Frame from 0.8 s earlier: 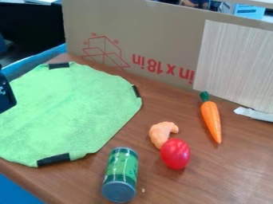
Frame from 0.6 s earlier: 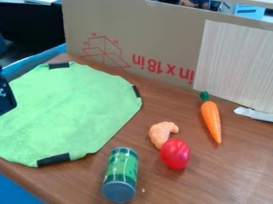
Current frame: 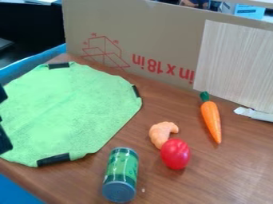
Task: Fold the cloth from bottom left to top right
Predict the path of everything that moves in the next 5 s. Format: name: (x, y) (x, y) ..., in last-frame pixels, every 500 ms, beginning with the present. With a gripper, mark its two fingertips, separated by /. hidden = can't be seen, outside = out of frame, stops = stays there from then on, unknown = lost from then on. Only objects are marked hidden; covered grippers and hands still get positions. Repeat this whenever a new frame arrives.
green cloth: (64, 112) (64, 112) (64, 112) (64, 112) (64, 112) (64, 112) (62, 123) (61, 126) (60, 122) (59, 117) (60, 111)
green can: (121, 175) (121, 175) (121, 175) (121, 175) (121, 175) (121, 175) (121, 175) (121, 175) (125, 175) (129, 175) (127, 175)
black robot gripper: outside outside (24, 178)/(30, 165) (37, 179)/(41, 164) (49, 180)/(52, 164) (58, 172)/(55, 162) (46, 188)/(43, 179) (36, 180)/(34, 172) (34, 142)/(31, 137) (40, 106)/(36, 102) (47, 91)/(44, 88)

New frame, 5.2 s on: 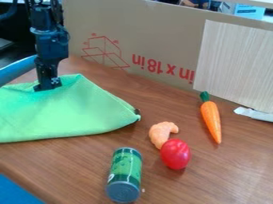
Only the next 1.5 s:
green cloth: (61, 109) (62, 103) (61, 97) (64, 96)
green can: (125, 175) (116, 174) (116, 175) (122, 175)
black robot gripper: (52, 89)/(48, 86) (59, 82)/(56, 79) (61, 77)/(57, 75) (63, 78)/(59, 75)

